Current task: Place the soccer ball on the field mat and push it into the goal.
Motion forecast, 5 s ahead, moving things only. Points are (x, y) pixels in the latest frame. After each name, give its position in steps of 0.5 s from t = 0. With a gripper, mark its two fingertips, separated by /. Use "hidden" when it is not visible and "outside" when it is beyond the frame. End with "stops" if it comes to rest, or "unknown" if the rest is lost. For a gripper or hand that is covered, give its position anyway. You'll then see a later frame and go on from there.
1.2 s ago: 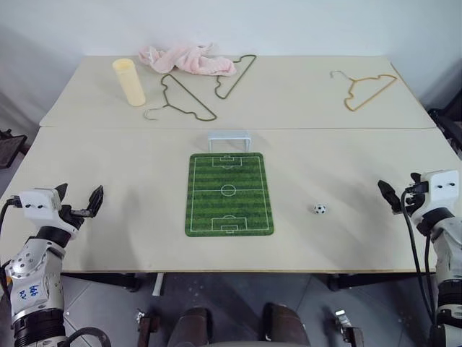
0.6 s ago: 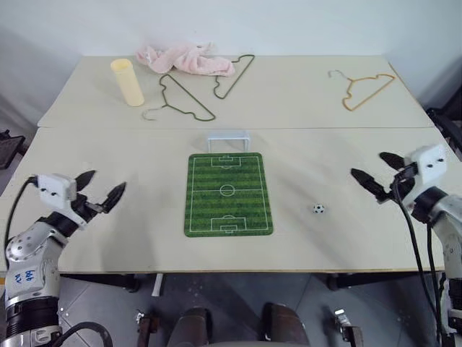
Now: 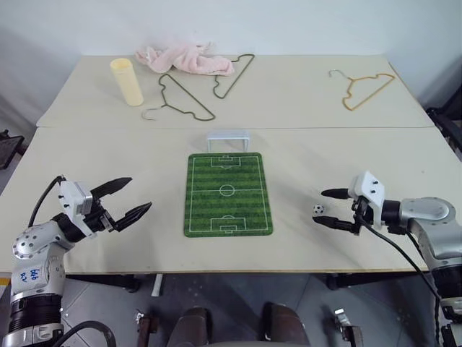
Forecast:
small black and white soccer ball: (318, 209) (318, 205) (267, 215) (226, 222) (220, 222) (220, 223) (221, 224) (220, 223) (217, 208) (209, 166) (205, 141)
left gripper: (132, 179)/(152, 202) (131, 179)/(152, 203) (139, 196)/(154, 226) (145, 211)/(156, 244) (146, 211)/(159, 243) (145, 206)/(160, 238) (145, 198)/(160, 230) (146, 196)/(160, 228) (146, 194)/(160, 227) (144, 191)/(158, 223) (138, 182)/(154, 211)
right gripper: (321, 193)/(313, 218) (315, 200)/(311, 212) (262, 210)/(263, 221) (220, 218)/(223, 230) (215, 217)/(218, 229) (214, 214)/(218, 230) (211, 206)/(217, 226) (212, 223)/(215, 234) (213, 214)/(214, 218) (222, 161)/(223, 165) (245, 147)/(244, 151)

